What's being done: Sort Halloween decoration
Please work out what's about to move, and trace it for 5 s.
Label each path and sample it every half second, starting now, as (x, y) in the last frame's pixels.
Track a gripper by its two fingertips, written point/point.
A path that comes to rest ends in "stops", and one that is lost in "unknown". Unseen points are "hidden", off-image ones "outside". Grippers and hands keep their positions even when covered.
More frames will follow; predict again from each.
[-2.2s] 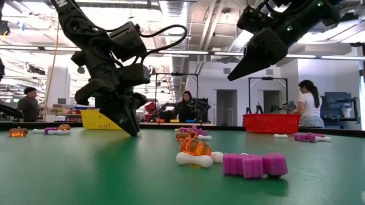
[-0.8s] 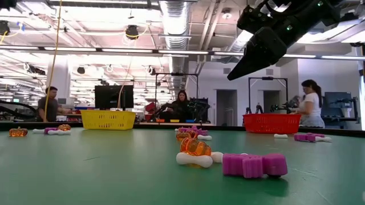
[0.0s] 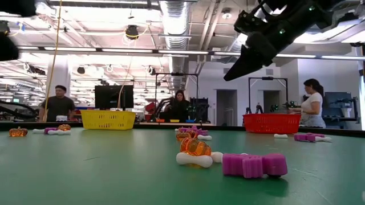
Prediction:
robot's left gripper: outside (63, 94)/(60, 92) (44, 113)/(39, 115) (41, 129)/(36, 131) (35, 136)/(34, 137) (38, 122)/(38, 122) (6, 78)/(6, 78) outside outside (84, 54)/(70, 48) (158, 54)/(153, 51)
robot's right gripper: (224, 79)/(226, 79) (224, 78)/(225, 79) (225, 79)/(226, 80) (225, 79)/(226, 80) (226, 79)/(227, 80) (227, 80)/(228, 81) (229, 82)/(230, 84) (231, 81)/(231, 83) (223, 71)/(224, 74) (223, 71)/(224, 75) (226, 68)/(223, 72)

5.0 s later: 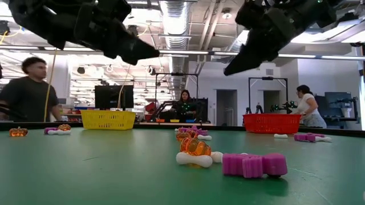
purple toy figure: (200, 133) (200, 133) (200, 133) (201, 130) (155, 82) hidden hidden hidden hidden hidden hidden
robot's left gripper: (158, 54)/(153, 51) (151, 76)/(146, 76) (143, 77)/(139, 78) (131, 57)/(129, 58) (106, 72)/(109, 75) (97, 75)/(101, 79) (98, 78)/(102, 81) (121, 74)/(119, 71) (155, 48)/(148, 44) (200, 107)/(196, 107) (209, 82)/(199, 78)
robot's right gripper: (226, 68)/(223, 72) (199, 107)/(200, 108) (202, 138)/(203, 136) (203, 129)/(203, 129) (154, 84)/(154, 84) (122, 96)/(125, 97) (150, 77)/(155, 80) (215, 18)/(208, 27) (251, 31)/(244, 38) (267, 28)/(259, 34) (280, 29)/(270, 36)

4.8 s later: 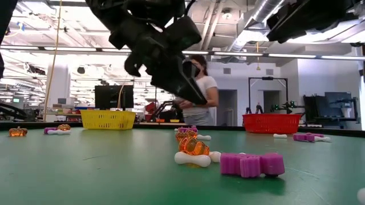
white toy bone: (225, 158) (225, 158) (225, 158) (223, 155) (221, 153) (219, 152) (214, 149) stops
white toy bone: (246, 158) (246, 158) (246, 158) hidden hidden (260, 153) (238, 129) (181, 77) hidden hidden hidden
orange translucent pumpkin: (193, 149) (193, 149) (193, 149) (193, 149) (193, 149) (185, 149) (155, 150) stops
white toy bone: (192, 159) (192, 159) (192, 159) (192, 159) (192, 159) (190, 160) (182, 161) stops
robot's left gripper: (205, 101)/(201, 100) (210, 73)/(195, 67) (303, 87)/(292, 77) (273, 156)/(262, 156) (250, 169)/(239, 174) (223, 183)/(218, 185) (232, 174)/(232, 175) (127, 77)/(127, 77) outside outside outside
robot's right gripper: (280, 31)/(270, 37) (272, 25)/(263, 32) (286, 5)/(274, 15) (292, 16)/(279, 24) (294, 19)/(280, 26) (293, 18)/(280, 26) (293, 18)/(280, 26) (295, 22)/(282, 29) (293, 34)/(280, 41) (279, 37)/(269, 43) (279, 37)/(269, 42)

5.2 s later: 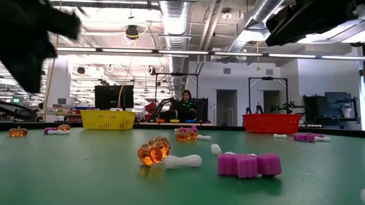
white toy bone: (64, 132) (64, 132) (64, 132) (64, 132) (68, 132) (73, 132) (78, 132) (85, 125) (63, 103) hidden hidden
robot's left gripper: (36, 94)/(32, 93) (70, 119)/(72, 119) (71, 119)/(74, 118) (70, 124)/(74, 124) (66, 132)/(69, 132) (69, 135)/(71, 134) (74, 133)/(74, 133) (78, 128)/(78, 128) (77, 103)/(77, 103) outside outside
robot's right gripper: (279, 37)/(269, 43) (283, 43)/(272, 48) (285, 46)/(274, 51) (285, 46)/(274, 51) (285, 46)/(274, 51) (285, 45)/(274, 51) (284, 45)/(274, 50) (284, 45)/(274, 50) (285, 46)/(274, 51) (290, 43)/(279, 48) (289, 41)/(278, 47)

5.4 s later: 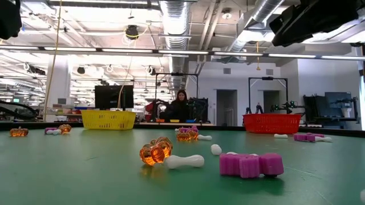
robot's left gripper: outside (26, 30)/(12, 16) outside (125, 5)/outside (124, 4)/outside (124, 9)/(116, 4) (124, 9)/(117, 4) (124, 9)/(116, 4) (124, 18)/(117, 13) (131, 74)/(131, 73) (107, 87)/(109, 88)
robot's right gripper: (287, 36)/(275, 42) (286, 35)/(275, 43) outside outside outside outside outside outside outside (128, 38)/(128, 43) outside

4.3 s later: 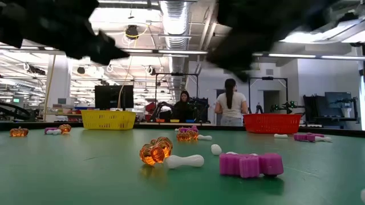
robot's left gripper: (129, 55)/(125, 53) (119, 80)/(120, 81) (106, 85)/(108, 85) (107, 85)/(108, 85) (107, 86)/(108, 86) (107, 86)/(108, 86) (111, 82)/(112, 82) (113, 79)/(114, 79) (113, 80)/(114, 79) stops
robot's right gripper: (202, 57)/(202, 62) (8, 11)/(12, 18) outside outside (100, 12)/(100, 35) (248, 33)/(243, 42) (299, 99)/(301, 104) (204, 81)/(204, 88) (191, 125)/(192, 129) (189, 140)/(190, 141) (195, 125)/(196, 127)

